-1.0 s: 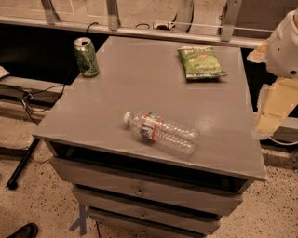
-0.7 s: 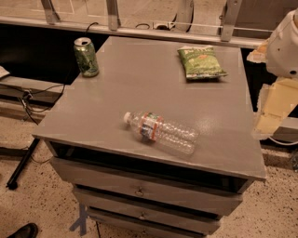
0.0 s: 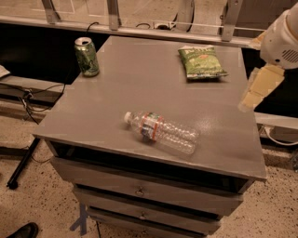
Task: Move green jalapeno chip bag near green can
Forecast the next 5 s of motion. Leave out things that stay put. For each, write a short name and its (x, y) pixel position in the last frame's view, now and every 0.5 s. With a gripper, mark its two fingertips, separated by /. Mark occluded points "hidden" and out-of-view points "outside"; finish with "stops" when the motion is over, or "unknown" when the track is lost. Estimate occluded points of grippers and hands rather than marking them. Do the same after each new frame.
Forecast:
green jalapeno chip bag: (201, 63) (201, 63) (201, 63) (201, 62) (202, 59) (200, 57) (197, 53) (187, 50) (167, 54) (145, 53) (131, 55)
robot gripper: (243, 108)/(246, 44) (224, 91)/(240, 43) (207, 80)/(227, 46) (199, 75)/(216, 50) (197, 71)/(209, 54) (199, 65)/(203, 58) (198, 59)/(201, 53) (191, 57)/(193, 51) (172, 61)/(174, 55) (150, 59)/(153, 54) (134, 60)/(137, 55)

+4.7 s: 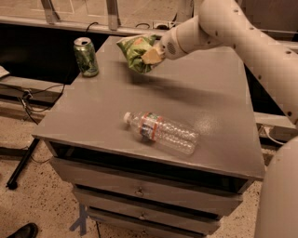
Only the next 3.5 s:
green jalapeno chip bag: (138, 53) (127, 56) (116, 58) (113, 60) (110, 61) (109, 62) stops
robot gripper: (142, 59)/(145, 53) (130, 61)/(133, 55) (118, 62)/(121, 57) (114, 66)/(118, 56) (109, 70)/(118, 51) (134, 62)/(146, 41) (159, 55)/(173, 32) (176, 50)/(192, 25)

